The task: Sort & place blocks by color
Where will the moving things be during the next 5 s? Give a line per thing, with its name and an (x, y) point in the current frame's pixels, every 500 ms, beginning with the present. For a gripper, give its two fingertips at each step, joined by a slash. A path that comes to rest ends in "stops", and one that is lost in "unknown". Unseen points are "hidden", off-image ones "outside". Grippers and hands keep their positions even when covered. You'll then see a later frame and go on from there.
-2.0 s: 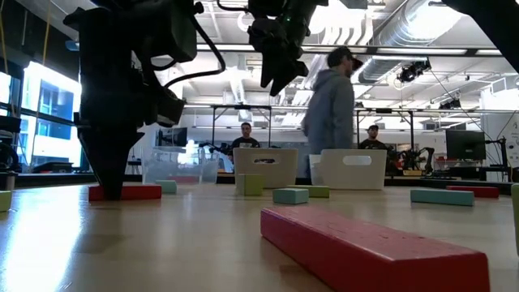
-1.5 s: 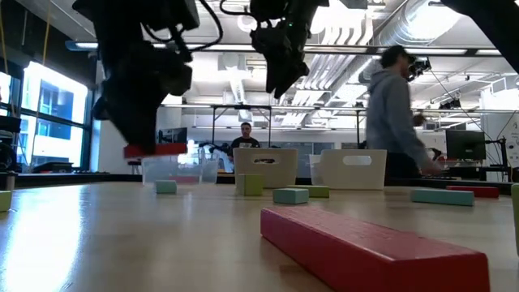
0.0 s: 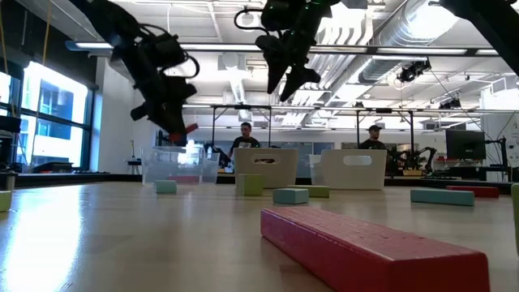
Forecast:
red rectangular block: (182, 133) (181, 148) (181, 164) (181, 179) stops
long teal block: (442, 197) (442, 197) (442, 197) (442, 197) (442, 197) (442, 197) (442, 197) (442, 197) (443, 196) (417, 175) (360, 134)
robot's left gripper: (178, 136)/(182, 135) (177, 159)/(180, 159) (177, 159)/(183, 158) (188, 149)/(194, 146) (201, 130)/(206, 127) stops
robot's right gripper: (269, 94)/(281, 101) (265, 84)/(279, 93) (274, 69)/(291, 80) (314, 64)/(331, 74) (342, 100)/(354, 101) (398, 131)/(400, 126) (422, 149)/(429, 149) (437, 190)/(445, 189) (449, 207)/(453, 206) (418, 182)/(421, 185) (339, 122)/(343, 128)

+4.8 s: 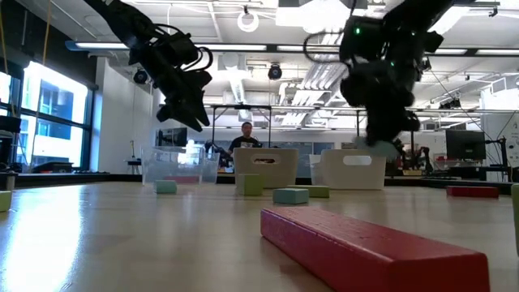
long teal block: (377, 148) (334, 114) (330, 101) (342, 137) hidden hidden hidden hidden hidden hidden hidden
robot's left gripper: (201, 130)/(208, 125) (204, 130)/(211, 124) (211, 128)/(218, 121) (205, 133)/(212, 127) (199, 136)/(206, 130) (194, 137)/(201, 131) (166, 129)/(172, 122) (130, 115)/(138, 107) (84, 102)/(99, 94) (29, 92)/(46, 83) outside
robot's right gripper: (369, 147)/(373, 152) (320, 108)/(324, 113) (323, 96)/(327, 98) (335, 143)/(339, 144) (340, 169)/(344, 171) (339, 170)/(349, 171) (337, 168)/(347, 171) (334, 140)/(345, 145) (329, 113)/(340, 120) (338, 112)/(348, 118) (338, 108)/(347, 114)

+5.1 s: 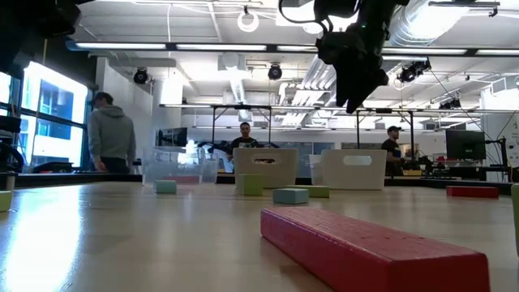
green block: (2, 201) (2, 201) (2, 201) (2, 201) (5, 202) hidden hidden (15, 173) (111, 119) (194, 110) (230, 109)
robot's left gripper: outside outside outside outside/(1, 185) outside/(4, 198) outside outside (27, 189)/(33, 188) (134, 127)/(138, 125) (213, 118)/(216, 116) (239, 112)/(241, 110)
robot's right gripper: (340, 108)/(349, 113) (350, 110)/(356, 115) (351, 110)/(357, 115) (352, 110)/(357, 115) (352, 110)/(357, 115) (351, 110)/(356, 115) (351, 110)/(356, 115) (349, 110)/(357, 115) (349, 110)/(358, 115) (327, 105)/(336, 111) (301, 95)/(310, 102)

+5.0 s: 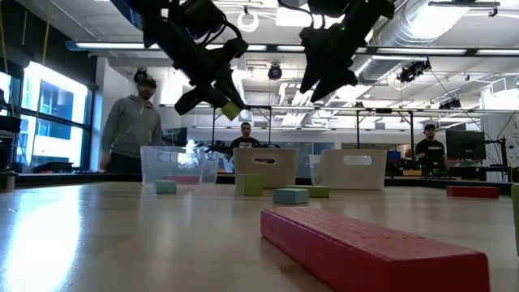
green block: (230, 109) (238, 96) (239, 92) hidden hidden hidden hidden hidden hidden hidden hidden
robot's left gripper: (239, 112)/(241, 110) (245, 96)/(247, 94) (247, 89)/(248, 87) (258, 120)/(260, 119) (261, 149)/(263, 148) (259, 151)/(265, 146) (254, 126)/(260, 120) (234, 92)/(239, 86) (196, 91)/(202, 85) (170, 95)/(176, 91) (164, 78)/(167, 73)
robot's right gripper: (301, 95)/(310, 102) (285, 83)/(296, 92) (284, 81)/(297, 92) (286, 83)/(300, 94) (287, 85)/(301, 96) (292, 90)/(307, 100) (292, 88)/(306, 100) (290, 85)/(304, 99) (288, 75)/(298, 92) (276, 53)/(285, 73) (266, 17)/(279, 47)

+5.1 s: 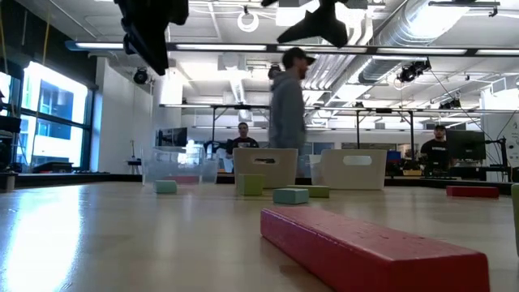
short teal block: (290, 196) (290, 196) (290, 196) (290, 196) (290, 196) (292, 196) (297, 195) (301, 186) (308, 159) (314, 132) hidden
robot's left gripper: (163, 75)/(165, 69) (138, 66)/(139, 60) (133, 63)/(133, 56) (133, 64)/(133, 56) (133, 64)/(133, 57) (135, 64)/(135, 58) (135, 64)/(135, 58) (135, 64)/(135, 58) (144, 62)/(144, 55) (165, 71)/(169, 65) (172, 88)/(178, 85)
robot's right gripper: (263, 9)/(278, 42) outside (237, 4)/(257, 34) (262, 103)/(286, 114) (275, 160)/(301, 164) (283, 197)/(308, 195) (289, 204)/(303, 203) (286, 182)/(296, 183) (285, 137)/(293, 138) (301, 117)/(307, 117) (325, 128)/(329, 128)

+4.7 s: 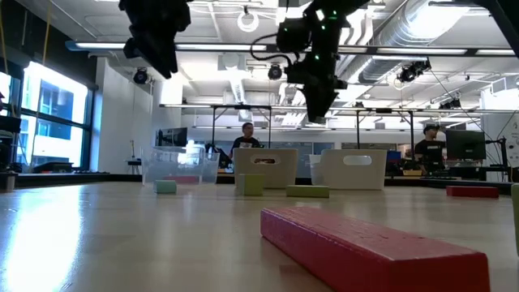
robot's left gripper: (170, 78)/(175, 73) (172, 97)/(178, 94) (173, 105)/(180, 102) (173, 106)/(180, 103) (173, 106)/(180, 103) (168, 108)/(180, 104) (191, 101)/(199, 96) (217, 95)/(222, 87) (239, 131)/(242, 126) (250, 160)/(254, 158) (251, 180)/(255, 180)
robot's right gripper: (312, 122)/(317, 122) (330, 138)/(334, 137) (337, 163)/(340, 162) (339, 168)/(344, 167) (338, 161)/(345, 159) (316, 126)/(323, 127) (311, 98)/(321, 100) (303, 93)/(316, 96) (295, 89)/(309, 91) stops

